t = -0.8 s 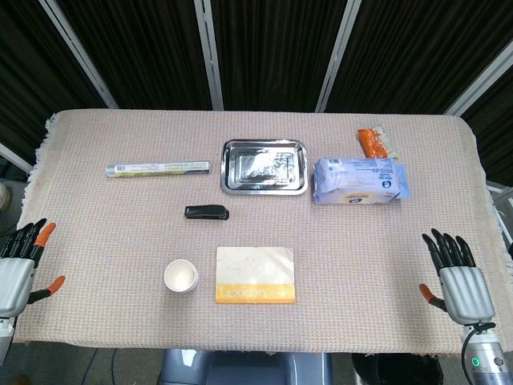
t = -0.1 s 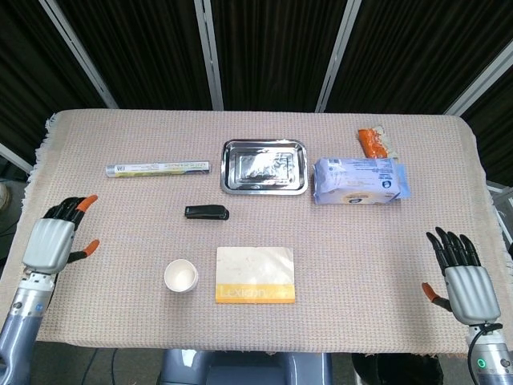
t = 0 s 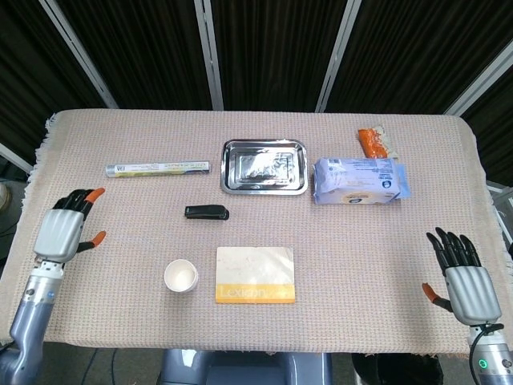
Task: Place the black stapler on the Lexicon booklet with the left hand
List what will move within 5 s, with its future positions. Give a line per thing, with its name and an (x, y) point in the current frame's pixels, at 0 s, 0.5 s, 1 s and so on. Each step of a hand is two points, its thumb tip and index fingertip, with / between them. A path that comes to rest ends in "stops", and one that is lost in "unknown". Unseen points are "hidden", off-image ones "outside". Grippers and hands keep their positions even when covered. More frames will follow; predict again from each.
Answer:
black stapler: (207, 213) (207, 213) (207, 213) (206, 213) (208, 210) (220, 205) (261, 219) (286, 240) (283, 259) (268, 272) (253, 265)
left robot hand: (104, 232)/(103, 189) (155, 222)/(159, 188) (187, 222)/(192, 195) (202, 221)/(207, 202) (199, 216)/(201, 204) (211, 211)/(213, 199) (251, 225)/(253, 212) (274, 245)/(279, 232) (272, 262)/(278, 249) (256, 275)/(263, 263) (241, 267)/(248, 256)
right robot hand: (424, 284)/(427, 233) (422, 286)/(425, 235) (422, 288)/(425, 236) (423, 289)/(426, 238) (423, 291)/(426, 240) (421, 293)/(424, 241) (422, 294)/(425, 242) (425, 295)/(428, 243) (426, 296)/(431, 243) (426, 295)/(431, 243) (423, 295)/(426, 244)

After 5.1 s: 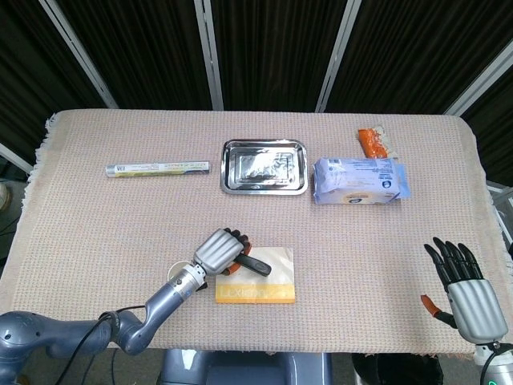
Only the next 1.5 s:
white paper cup: (183, 276) (180, 275) (172, 265) (164, 257)
left robot hand: (239, 265)/(246, 253) (245, 279)/(269, 243) (233, 265)/(256, 219) (197, 248)/(210, 194)

